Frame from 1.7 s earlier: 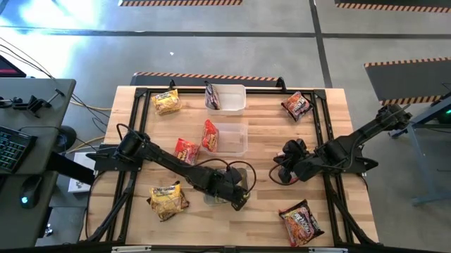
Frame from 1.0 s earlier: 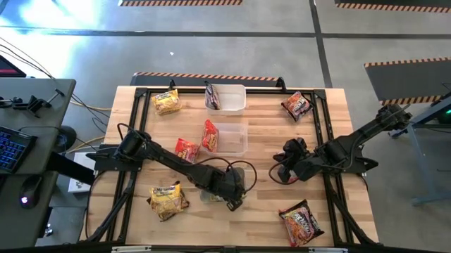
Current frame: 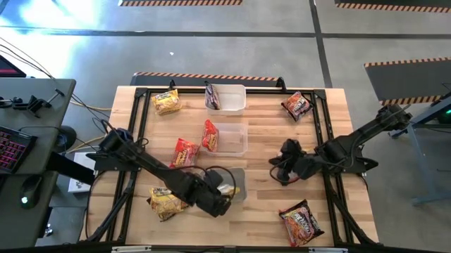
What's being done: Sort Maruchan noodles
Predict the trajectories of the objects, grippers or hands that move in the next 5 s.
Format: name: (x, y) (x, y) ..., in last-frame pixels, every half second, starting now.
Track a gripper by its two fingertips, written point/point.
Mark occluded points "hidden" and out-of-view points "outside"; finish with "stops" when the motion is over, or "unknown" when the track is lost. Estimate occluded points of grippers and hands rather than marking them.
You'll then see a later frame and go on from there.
robot's left gripper: (219, 193)/(219, 193) (220, 191)/(220, 191) (224, 195)/(226, 197) (224, 188)/(229, 196) (222, 189)/(226, 198) (224, 190)/(225, 195) (222, 193)/(223, 196) (224, 189)/(226, 198) (223, 192)/(223, 195) (225, 191)/(225, 191) (221, 192)/(221, 192)
robot's right gripper: (269, 161)/(269, 161) (245, 196)/(242, 187) (237, 196)/(234, 187) (244, 188)/(241, 178) (261, 167)/(260, 157) stops

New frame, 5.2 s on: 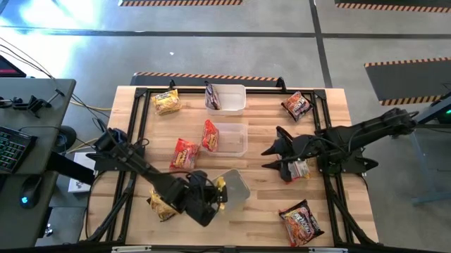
yellow Maruchan noodle packet: (219, 193) (218, 193) (214, 201) (211, 202) (210, 198) (209, 190) (207, 186) (209, 181) (213, 183) (216, 185) (216, 187)
gray plastic bin: (227, 191) (226, 192) (225, 193) (225, 194) (227, 194) (223, 188) (224, 183) (225, 181) (228, 183) stops
robot's left gripper: (218, 192)/(218, 192) (217, 192)/(217, 192) (213, 201)/(213, 201) (211, 202)/(211, 202) (210, 199)/(210, 199) (208, 189)/(208, 189) (203, 185)/(203, 185) (204, 181)/(205, 181) (203, 185)/(207, 187) (204, 185)/(204, 185) (225, 191)/(225, 191)
robot's right gripper: (262, 165)/(262, 155) (250, 181)/(253, 174) (234, 172)/(237, 167) (234, 177)/(237, 173) (239, 172)/(239, 172) (239, 172)/(239, 172) (243, 171)/(243, 171) (245, 170)/(245, 170) (249, 172)/(250, 172) (242, 176)/(249, 175) (241, 175)/(247, 174)

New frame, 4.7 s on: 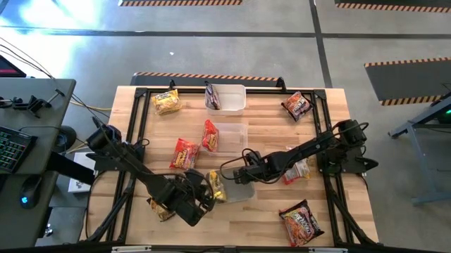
red Maruchan noodle packet: (295, 166) (295, 166) (295, 166) (294, 166) (294, 166) (294, 166) (293, 166) (293, 166) (292, 166) (285, 160) (276, 154)
robot's left gripper: (207, 187)/(208, 187) (226, 190)/(226, 190) (210, 195)/(210, 195) (205, 193)/(205, 193) (207, 181)/(207, 181) (211, 178)/(211, 178) (215, 172)/(215, 172) (218, 166)/(218, 166) (220, 154)/(220, 154) (220, 148)/(220, 148) (219, 146)/(219, 146)
robot's right gripper: (242, 175)/(249, 174) (241, 174)/(247, 173) (242, 175)/(248, 173) (245, 167)/(251, 164) (258, 152)/(260, 150) (284, 166)/(290, 162) (293, 159)/(303, 152) (295, 160)/(304, 155) (296, 158)/(305, 154) (292, 159)/(301, 155) (290, 157)/(294, 155)

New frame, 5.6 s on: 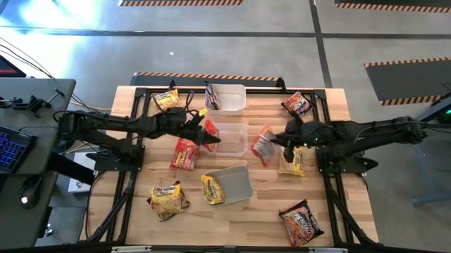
red Maruchan noodle packet: (266, 145) (261, 142) (269, 142) (269, 133) (262, 115) (255, 97) (254, 92) (251, 93) (245, 99) (243, 126) (246, 133)
robot's left gripper: (220, 141)/(220, 142) (223, 129)/(223, 131) (223, 132)/(221, 135) (226, 123)/(224, 128) (229, 107)/(229, 113) (236, 101)/(238, 110) (238, 101)/(241, 108) (239, 104)/(239, 104) (226, 101)/(226, 101) (230, 119)/(230, 119) (236, 123)/(236, 123)
robot's right gripper: (272, 139)/(272, 138) (268, 132)/(267, 130) (276, 130)/(275, 129) (275, 124)/(274, 123) (272, 98)/(272, 97) (263, 95)/(263, 94) (264, 92)/(265, 92) (262, 94)/(264, 92) (267, 121)/(270, 112) (269, 120)/(270, 112) (258, 127)/(257, 121)

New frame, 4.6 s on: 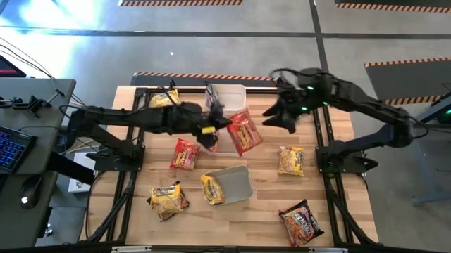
red Maruchan noodle packet: (243, 131) (247, 133) (246, 128) (245, 124) (245, 121) (249, 115) (249, 118) (248, 120) (245, 121) stops
robot's left gripper: (232, 123)/(232, 123) (236, 123)/(236, 123) (236, 117)/(236, 117) (235, 112)/(235, 112) (235, 109)/(235, 109) stops
robot's right gripper: (263, 123)/(264, 116) (259, 125)/(258, 119) (251, 129)/(248, 126) (258, 125)/(254, 122) (257, 119)/(253, 117) (260, 113)/(252, 112) (263, 104)/(255, 107) (263, 111)/(255, 114) (259, 119)/(249, 122) (252, 119)/(244, 123) (252, 122)/(244, 126)

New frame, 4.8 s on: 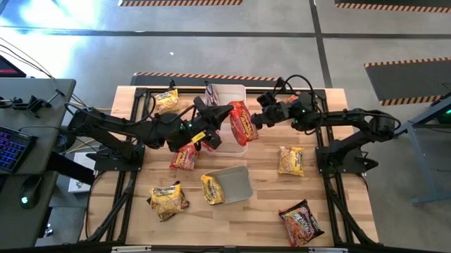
red Maruchan noodle packet: (243, 123) (244, 120) (246, 118) (247, 115) (247, 113) (247, 111) (248, 105) (248, 97) (244, 96) (237, 93) (232, 90)
robot's left gripper: (234, 107)/(234, 107) (234, 107)/(234, 107) (233, 99)/(233, 99) (233, 103)/(233, 103) (236, 106)/(236, 106) (234, 105)/(235, 106) (224, 97)/(226, 100) (224, 112)/(225, 114) (224, 118)/(224, 118) (220, 107)/(221, 109) (217, 92)/(220, 98)
robot's right gripper: (251, 120)/(244, 124) (254, 121)/(243, 127) (259, 121)/(245, 125) (259, 113)/(246, 118) (255, 119)/(245, 121) (253, 119)/(247, 120) (254, 108)/(248, 107) (255, 99)/(251, 97) (253, 99)/(249, 96) (242, 99)/(239, 95) (239, 95)/(237, 91)

